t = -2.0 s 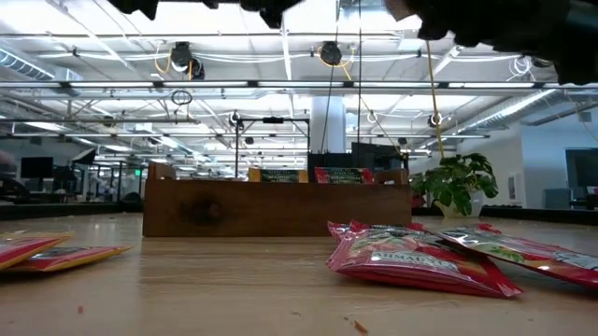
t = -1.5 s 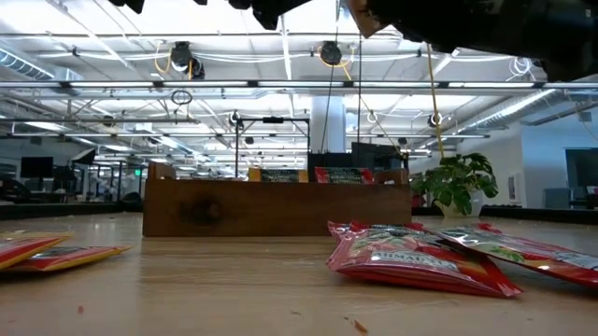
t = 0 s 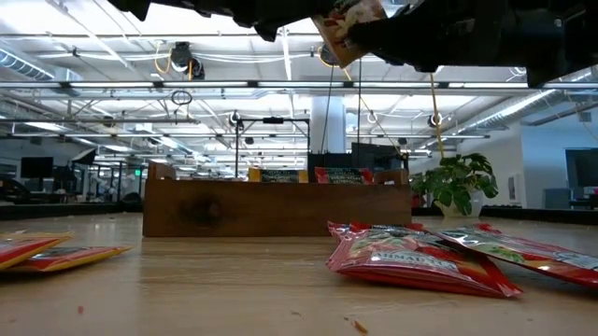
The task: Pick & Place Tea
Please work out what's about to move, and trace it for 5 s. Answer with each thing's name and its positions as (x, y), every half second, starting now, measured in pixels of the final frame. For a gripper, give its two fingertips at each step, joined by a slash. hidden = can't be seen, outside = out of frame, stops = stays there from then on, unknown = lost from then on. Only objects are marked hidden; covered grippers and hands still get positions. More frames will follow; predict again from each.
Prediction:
beige vanilla cinnamon tea packet: (349, 27) (339, 53) (331, 73) (328, 78) (330, 72) (334, 63) (327, 62) (275, 94) (223, 125) (208, 158) (214, 185)
robot's left gripper: (332, 2)/(332, 1) (320, 41)/(320, 41) (316, 56)/(316, 56) (314, 57)/(314, 57) (308, 49)/(307, 49) outside (160, 23)/(154, 19) (168, 60)/(162, 58) stops
robot's right gripper: (340, 30)/(338, 32) (363, 51)/(355, 56) (314, 43)/(309, 53) (319, 54)/(316, 60) (317, 56)/(317, 56) (315, 19)/(315, 19) (336, 37)/(336, 37) (293, 46)/(293, 46) (209, 102)/(209, 102) (208, 140)/(208, 140) (207, 166)/(207, 166)

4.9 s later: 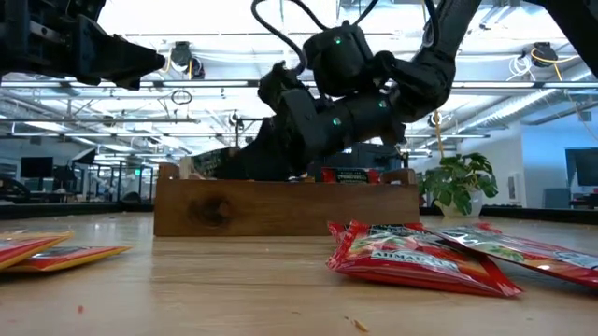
robot's left gripper: (165, 59)/(158, 55) (165, 60)/(158, 56) (165, 61)/(157, 57) (166, 65)/(158, 59) (166, 82)/(159, 76) (168, 76)/(161, 72) (173, 48)/(169, 41) (182, 75)/(178, 72) (186, 70)/(183, 69) (175, 55)/(167, 52) (174, 63)/(166, 59)
robot's right gripper: (210, 168)/(210, 168) (210, 174)/(211, 176) (217, 112)/(221, 121) outside (460, 24)/(460, 24) (455, 47)/(455, 47) (448, 57)/(448, 57) (446, 72)/(446, 72) (460, 91)/(460, 91) (447, 93)/(444, 94) (512, 120)/(460, 152)

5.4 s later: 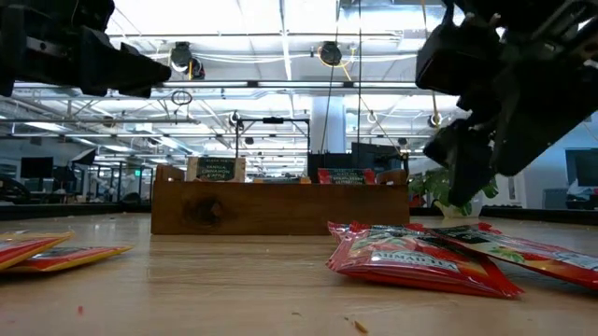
red strawberry tea packet: (528, 255) (528, 255) (528, 255) (528, 255) (528, 255) (530, 257) (530, 261) (540, 235) (420, 104) (355, 66) (344, 79)
red strawberry tea packet: (418, 262) (418, 262) (418, 262) (418, 262) (418, 262) (420, 263) (423, 263) (433, 259) stops
red strawberry tea packet: (402, 245) (402, 245) (402, 245) (402, 245) (402, 245) (378, 245) (377, 245) stops
robot's right gripper: (490, 170)/(454, 195) (494, 188)/(460, 212) (512, 222)/(470, 246) (516, 213)/(477, 243) (526, 214)/(484, 243) (507, 238)/(469, 266) (491, 268)/(482, 273) (494, 191)/(494, 191) (405, 25)/(405, 25) (363, 50)/(363, 50) (353, 83)/(353, 83)

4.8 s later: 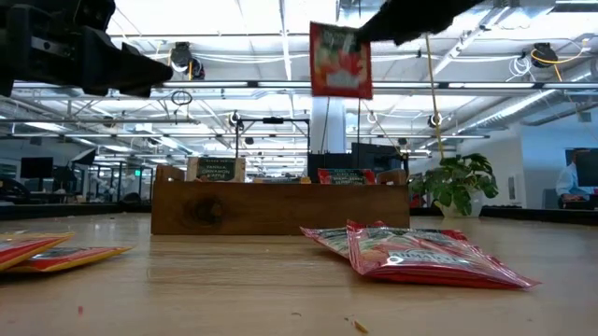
red strawberry tea packet: (341, 61) (348, 106) (354, 146) (349, 189) (349, 193) (349, 198) stops
robot's left gripper: (173, 71)/(165, 68) (176, 70)/(169, 67) (176, 70)/(169, 67) (176, 70)/(169, 67) (176, 71)/(169, 67) (176, 71)/(169, 67) (180, 74)/(174, 72) (177, 72)/(170, 67) (172, 68)/(164, 64) (74, 31)/(42, 13) outside
robot's right gripper: (351, 36)/(351, 36) (359, 107)/(359, 107) (365, 119)/(365, 119) (359, 161)/(359, 161) (359, 164)/(359, 164) (342, 113)/(343, 117) (364, 73)/(352, 81) (376, 25)/(358, 40) (363, 43)/(359, 47) (232, 107)/(231, 107) (112, 85)/(111, 91)

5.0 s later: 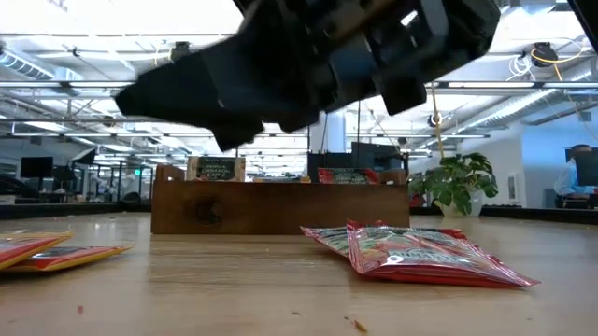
yellow mango tea packet: (7, 249) (7, 249) (19, 245) (34, 240) (46, 226) (57, 223) (64, 241) (64, 240) (67, 234) (64, 222) (62, 222)
yellow mango tea packet: (54, 258) (54, 258) (65, 254) (68, 254) (62, 256) (62, 255) (64, 256) (64, 256) (65, 257) (71, 254) (73, 254)
robot's left gripper: outside outside outside outside outside outside outside (53, 165)/(40, 165) (69, 181)/(56, 182) (77, 191)/(67, 194) (70, 213)/(44, 214)
robot's right gripper: (112, 85)/(111, 91) (25, 173)/(59, 182) (76, 230)/(95, 236) (76, 222)/(92, 236) (76, 218)/(92, 231) (112, 168)/(128, 176) (100, 157)/(111, 161) (68, 166)/(72, 168) (76, 211)/(76, 211) (108, 274)/(108, 274) (121, 288)/(121, 288)

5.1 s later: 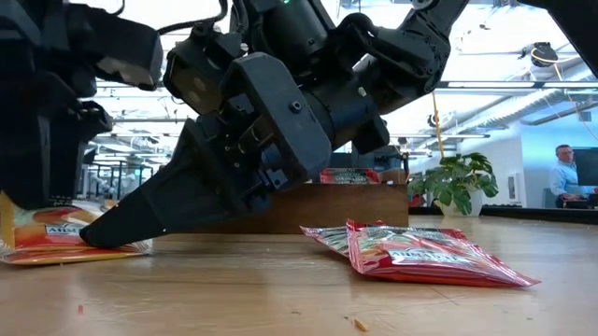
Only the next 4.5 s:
yellow mango tea packet: (62, 222) (60, 225) (61, 221) (67, 215) (69, 215) (60, 214) (63, 185) (66, 156) (70, 121) (64, 143)
yellow mango tea packet: (73, 254) (73, 254) (73, 254) (74, 252) (70, 251) (61, 252) (92, 248) (124, 243) (136, 242) (136, 242)
robot's left gripper: (70, 216)/(39, 216) (62, 220)/(42, 219) (50, 218)/(49, 218) (68, 138)/(68, 137) (88, 136)/(81, 128) (67, 206)/(51, 189) (70, 204)/(60, 191) (60, 175)/(59, 175) (76, 49)/(76, 49) (47, 119)/(47, 119)
robot's right gripper: (122, 289)/(122, 289) (121, 288)/(121, 288) (121, 287)/(121, 287) (107, 265)/(108, 264) (114, 289)/(116, 286) (115, 310)/(115, 309) (116, 311)/(116, 310) (116, 266)/(117, 264) (158, 145)/(171, 142) (166, 8)/(181, 36)

